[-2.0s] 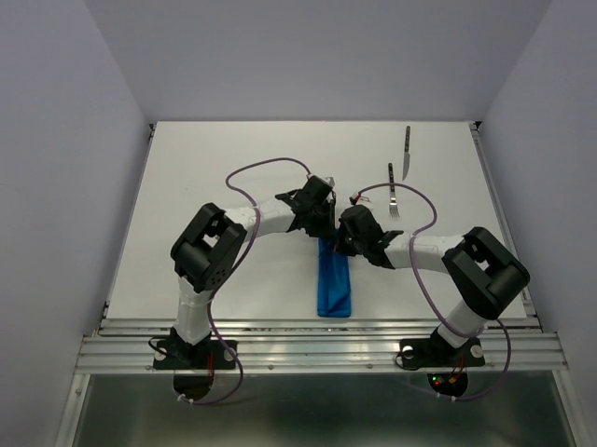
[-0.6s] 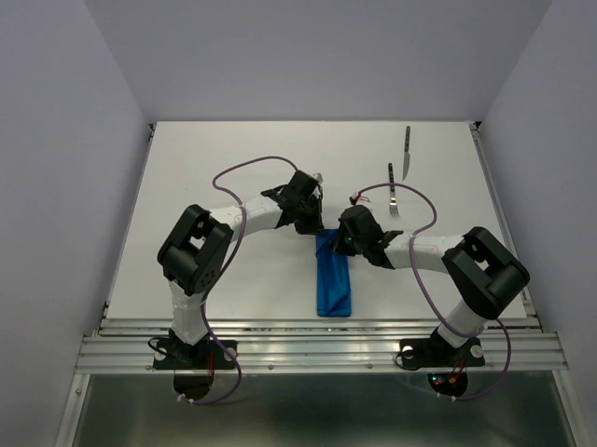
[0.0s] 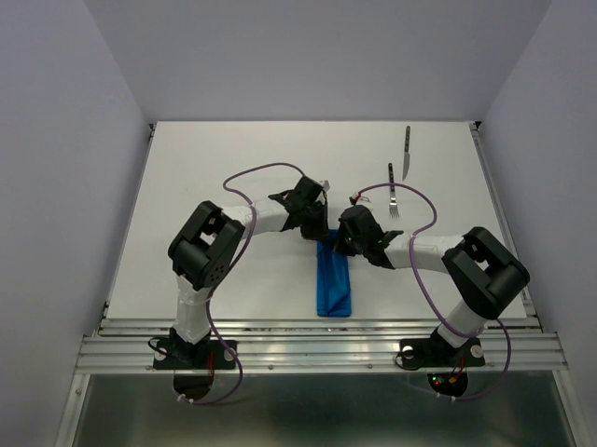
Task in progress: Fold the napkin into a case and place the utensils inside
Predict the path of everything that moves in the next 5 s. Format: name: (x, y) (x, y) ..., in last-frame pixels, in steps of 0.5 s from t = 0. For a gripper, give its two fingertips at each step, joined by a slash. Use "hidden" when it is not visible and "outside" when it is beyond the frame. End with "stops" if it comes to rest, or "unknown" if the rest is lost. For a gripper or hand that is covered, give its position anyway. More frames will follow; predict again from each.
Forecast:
blue napkin: (333, 274) (332, 274) (331, 270) (329, 266) stops
robot's left gripper: (331, 241)/(331, 241) (330, 239)/(330, 239) (330, 230)/(330, 230) (308, 236)/(308, 236) (307, 255)/(307, 255) (313, 269)/(313, 269) stops
robot's right gripper: (331, 244)/(331, 244) (332, 244)/(332, 244) (331, 243)/(331, 243) (324, 234)/(324, 234) (328, 235)/(334, 235) (323, 273)/(330, 271) (322, 276)/(330, 274) (321, 278)/(328, 276) (324, 275)/(324, 275) (321, 272)/(321, 272) (319, 272)/(319, 271)

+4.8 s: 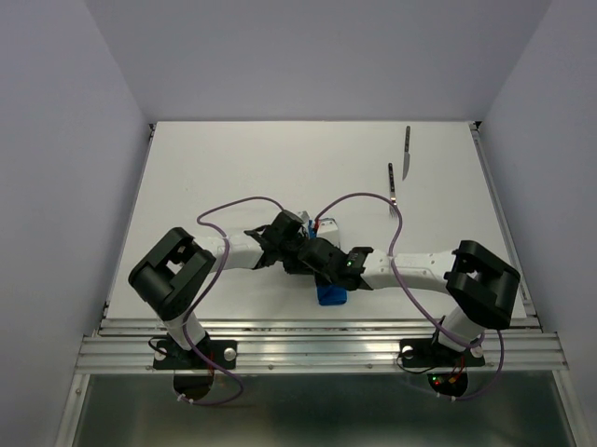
robot's left gripper: (317, 272)/(317, 272) (311, 275)/(311, 275) (307, 274)/(308, 274) (302, 272)/(316, 270) (308, 267)/(320, 265) (313, 264)/(326, 261) (318, 263)/(320, 263) (316, 263)/(326, 261) (306, 257)/(314, 255) (308, 234)/(311, 233) (313, 221)/(315, 220)
robot's right gripper: (320, 272)/(320, 272) (314, 270)/(320, 269) (319, 263)/(330, 262) (347, 260)/(348, 260) (343, 268)/(344, 268) (341, 268)/(341, 268) (339, 262)/(340, 262) (332, 228)/(333, 228) (328, 228)/(329, 228) (334, 221)/(335, 221) (343, 227)/(344, 227)

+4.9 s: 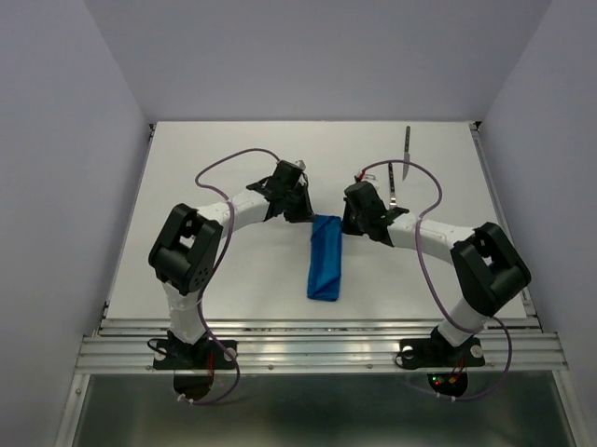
robot's left gripper: (313, 220)/(315, 219) (315, 220)/(316, 220) (316, 220)/(318, 220) (316, 220)/(318, 220) (318, 219)/(319, 219) (321, 220)/(322, 220) (321, 222)/(323, 221) (321, 221)/(323, 221) (321, 215)/(326, 214) (310, 205)/(315, 204) (277, 212)/(282, 211)
robot's right gripper: (342, 225)/(343, 225) (341, 231)/(342, 231) (334, 229)/(335, 229) (334, 227)/(335, 227) (332, 223)/(333, 223) (328, 224)/(328, 224) (323, 226)/(323, 226) (322, 223)/(323, 223) (328, 218)/(331, 218) (316, 236)/(333, 235) (307, 255)/(324, 252)

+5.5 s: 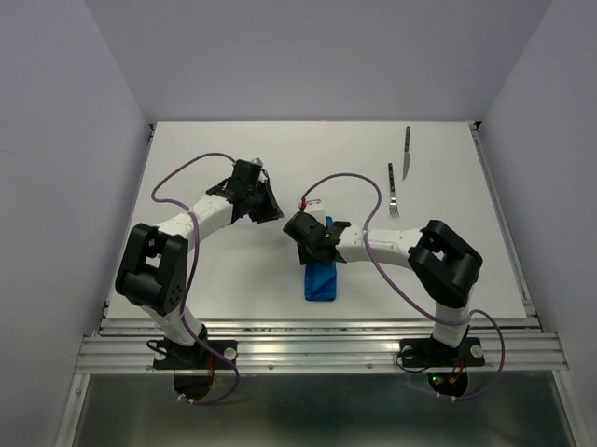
blue napkin: (320, 259) (318, 256) (318, 256) (318, 255) (316, 253) (308, 255) (278, 258) (264, 265) (268, 262) (280, 255) (289, 248)
robot's left gripper: (278, 217)/(283, 215) (279, 217)/(283, 215) (274, 214)/(279, 212) (273, 213)/(278, 211) (271, 213)/(276, 211) (248, 201)/(253, 199) (224, 198)/(229, 195) (223, 199)/(228, 195) (224, 198)/(228, 195) (227, 214)/(232, 211) (255, 226)/(258, 224)
robot's right gripper: (306, 255)/(318, 253) (305, 252)/(316, 250) (304, 253)/(318, 249) (304, 252)/(316, 249) (311, 248)/(312, 248) (304, 249)/(304, 249) (274, 250)/(274, 250) (255, 259)/(255, 259) (266, 256)/(266, 256) (277, 250)/(277, 250) (287, 243)/(295, 242)

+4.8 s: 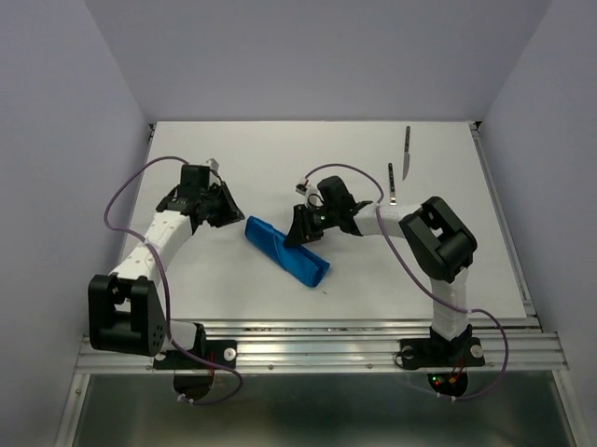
blue napkin: (286, 251) (290, 247) (291, 247) (291, 243) stops
dark-handled fork: (393, 191) (393, 191) (393, 191) (393, 191) (393, 191) (393, 191) (394, 187) (377, 190) (349, 214) (337, 235) (328, 247)
robot's left gripper: (240, 218)/(244, 217) (260, 227)/(262, 226) (264, 231)/(266, 230) (263, 229)/(266, 228) (257, 203)/(262, 201) (250, 201)/(257, 198) (250, 203)/(258, 200) (250, 204)/(258, 201) (253, 219)/(260, 215) (247, 219)/(254, 215) (247, 218)/(254, 214)
robot's right gripper: (283, 245)/(287, 245) (301, 239)/(312, 237) (310, 250)/(310, 250) (318, 259)/(318, 259) (329, 221)/(342, 219) (380, 181)/(396, 184) (391, 185)/(401, 187) (392, 191)/(393, 192) (347, 211)/(348, 211) (329, 245)/(330, 244) (326, 249)/(326, 248)

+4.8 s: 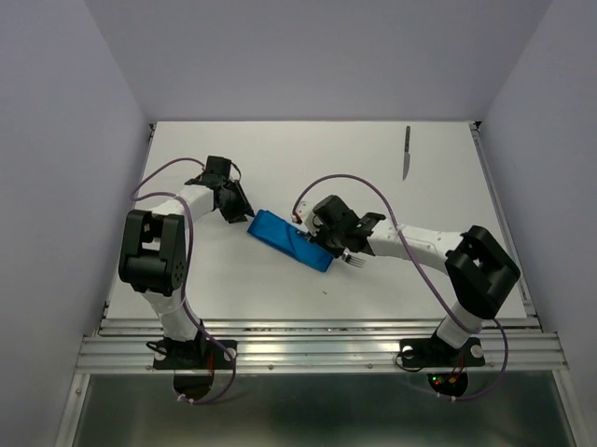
dark-handled fork: (330, 248) (325, 247) (317, 243) (311, 239) (307, 236) stops
robot's left gripper: (247, 219)/(254, 215) (247, 219)/(254, 215) (248, 219)/(254, 216) (251, 222)/(257, 218) (253, 222)/(259, 218) (253, 222)/(260, 218) (253, 222)/(260, 218) (253, 221)/(260, 218) (253, 220)/(260, 217) (245, 210)/(252, 207) (241, 196)/(249, 192)
robot's right gripper: (326, 247)/(327, 246) (321, 246)/(321, 245) (313, 241)/(314, 240) (306, 238)/(307, 237) (301, 236)/(302, 235) (298, 234)/(298, 233) (296, 233)/(296, 232) (296, 233)/(301, 225) (299, 220)/(308, 207) (378, 171)/(404, 170) (397, 151)/(421, 156)

